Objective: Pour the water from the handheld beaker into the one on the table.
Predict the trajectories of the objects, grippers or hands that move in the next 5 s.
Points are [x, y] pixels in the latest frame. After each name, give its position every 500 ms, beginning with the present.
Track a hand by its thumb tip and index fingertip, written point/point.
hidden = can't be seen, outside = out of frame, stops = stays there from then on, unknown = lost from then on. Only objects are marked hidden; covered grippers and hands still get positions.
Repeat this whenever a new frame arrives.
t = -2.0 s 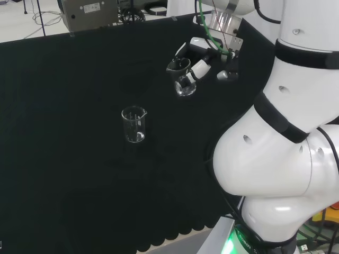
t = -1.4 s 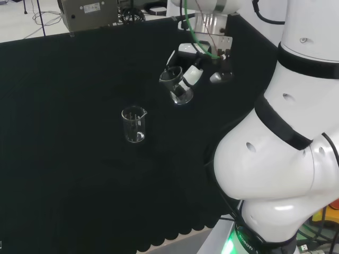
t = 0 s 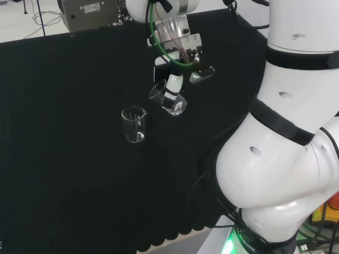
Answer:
clear glass beaker: [168, 98] [165, 101] [161, 104] [157, 105] [156, 105] [155, 104] [155, 103] [154, 104] stops
robot hand: [167, 105]/[156, 86] [164, 108]/[153, 89] [159, 111]/[148, 93] [154, 112]/[145, 94] [152, 112]/[143, 95] [151, 112]/[142, 95] [151, 111]/[142, 94] [149, 113]/[141, 96] stops

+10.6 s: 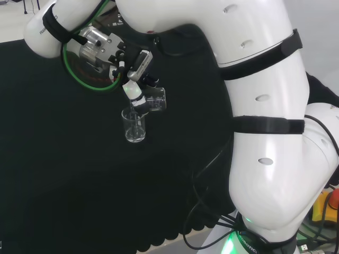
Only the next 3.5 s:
clear glass beaker: [148, 101] [148, 99] [149, 98] [149, 95] [149, 93] [150, 91] [151, 90] [152, 89]
robot hand: [144, 111]/[133, 96] [144, 110]/[134, 94] [145, 109]/[135, 92] [146, 107]/[134, 89] [146, 105]/[134, 86] [148, 103]/[135, 83] [149, 101]/[136, 80] [151, 99]/[137, 78]

